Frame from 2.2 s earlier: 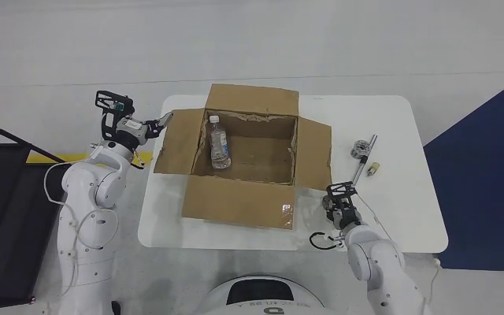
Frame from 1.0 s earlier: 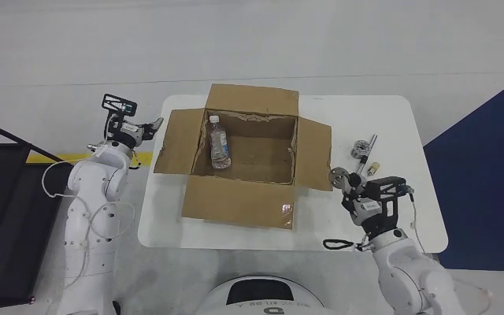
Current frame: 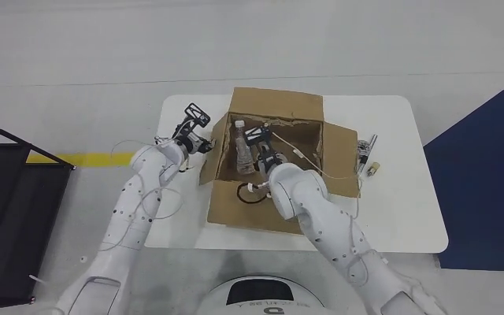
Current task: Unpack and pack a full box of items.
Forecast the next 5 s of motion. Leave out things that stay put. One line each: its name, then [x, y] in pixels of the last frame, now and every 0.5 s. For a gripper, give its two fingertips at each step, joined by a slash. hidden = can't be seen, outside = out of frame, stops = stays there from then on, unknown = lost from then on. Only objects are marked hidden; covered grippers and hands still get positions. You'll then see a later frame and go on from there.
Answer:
cardboard box: [272, 159] [270, 159] [269, 159] [263, 158] [254, 157] stops
clear plastic bottle: [243, 149] [244, 158] [244, 160] [237, 159] [227, 158] stops
round metal flange: [261, 165] [273, 165] [275, 165] [268, 164] [259, 163] stops
small brass fitting: [373, 169] [373, 169] hidden hidden hidden hidden hidden hidden [373, 169] [374, 164] [378, 157]
metal cylindrical coupling: [361, 150] [361, 150] [361, 150] [361, 150] [361, 150] [361, 140] [361, 128] [361, 119] stops
robot's left gripper: [187, 117]/[219, 144] [161, 113]/[199, 132] stops
robot's right gripper: [260, 152]/[261, 151] [252, 153]/[281, 143] [309, 148]/[350, 151] [286, 145]/[309, 143] [345, 145]/[382, 158] [347, 138]/[377, 147] [353, 143]/[359, 145] [369, 151]/[372, 152] [368, 161]/[386, 170] [379, 160]/[382, 162] [346, 145]/[349, 145]

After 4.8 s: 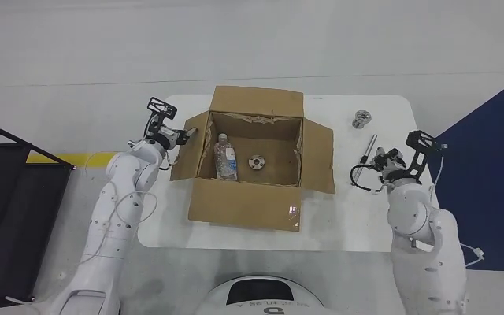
small brass fitting: [378, 157] hidden hidden hidden hidden [290, 168] stops
robot's left gripper: [158, 113]/[198, 131] [152, 117]/[192, 133] [145, 120]/[185, 134] stops
robot's right gripper: [381, 148]/[384, 150] [272, 147]/[275, 145] [252, 152]/[268, 147] [242, 154]/[290, 140] [309, 110]/[354, 132] [335, 102]/[371, 134] [363, 98]/[378, 133] [363, 112]/[370, 144] [369, 110]/[369, 136] [368, 111]/[369, 135] [369, 102]/[369, 141]

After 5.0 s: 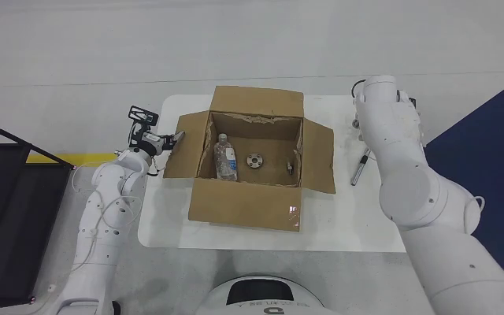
metal cylindrical coupling: [361, 119] hidden [361, 119] [361, 119] [361, 119] [361, 118] [354, 116] [344, 114] [334, 111] [306, 117] [291, 122]
robot's right gripper: [369, 102]/[369, 141] [366, 97]/[378, 135] [358, 95]/[383, 128] [352, 93]/[388, 115] [350, 101]/[385, 119] [352, 105]/[376, 117] [356, 108]/[373, 116] [362, 96]/[375, 104] [342, 96]/[355, 99] [296, 118]/[308, 113] [278, 131]/[290, 124]

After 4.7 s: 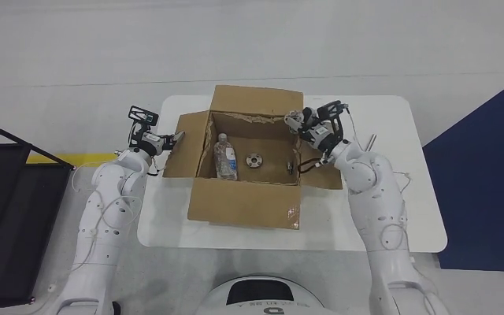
clear plastic bottle: [225, 158] [224, 158] [235, 157] stops
metal cylindrical coupling: [295, 120] [287, 123] [292, 146] [284, 161] [285, 161] [285, 161] [285, 161] [285, 161] stops
metal rod with black band: [364, 160] [362, 159] [364, 160] [364, 160] [364, 160] [364, 160] [364, 160] [360, 159] [351, 155] [336, 144] [335, 143]
robot's right gripper: [287, 124]/[299, 118] [276, 134]/[291, 125] [300, 135]/[334, 117] [319, 124]/[356, 116] [368, 134]/[411, 142] [351, 144]/[374, 147] [355, 149]/[381, 154] [354, 154]/[367, 156] [372, 147]/[372, 148] [372, 131]/[403, 140] [334, 130]/[378, 127]

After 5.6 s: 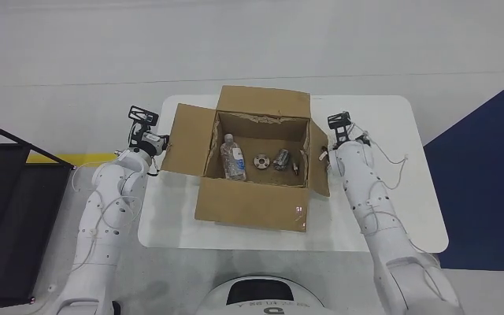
metal rod with black band: hidden hidden [357, 147] [361, 146] [362, 146] [364, 146] [359, 130] [327, 129] [282, 142] [276, 150] [276, 150]
robot's right gripper: [333, 147]/[371, 137] [353, 146]/[365, 144] [355, 138]/[384, 136] [347, 145]/[380, 138] [357, 146]/[363, 145] [361, 138]/[364, 137] [366, 125]/[369, 125] [298, 120]/[301, 118] [267, 143]/[268, 140] [266, 147]/[289, 119] [353, 137]/[393, 116]

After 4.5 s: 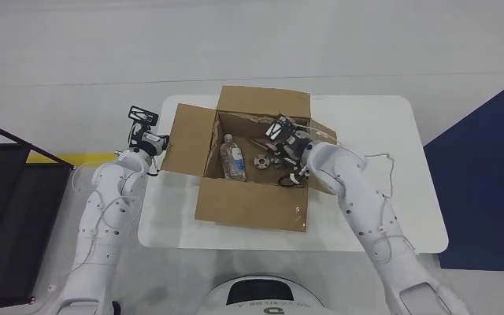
robot's left gripper: [145, 120]/[185, 134] [144, 122]/[184, 136] [173, 104]/[204, 119] [201, 113]/[235, 132] [200, 113]/[233, 134] [198, 119]/[231, 140] stops
robot's right gripper: [266, 147]/[289, 119] [353, 137]/[393, 116] [357, 131]/[395, 113] [357, 131]/[395, 113] [342, 160]/[376, 138] [335, 158]/[353, 141] [359, 155]/[378, 137] [335, 178]/[356, 150] [327, 164]/[339, 144] [325, 168]/[335, 136] [297, 164]/[314, 128]

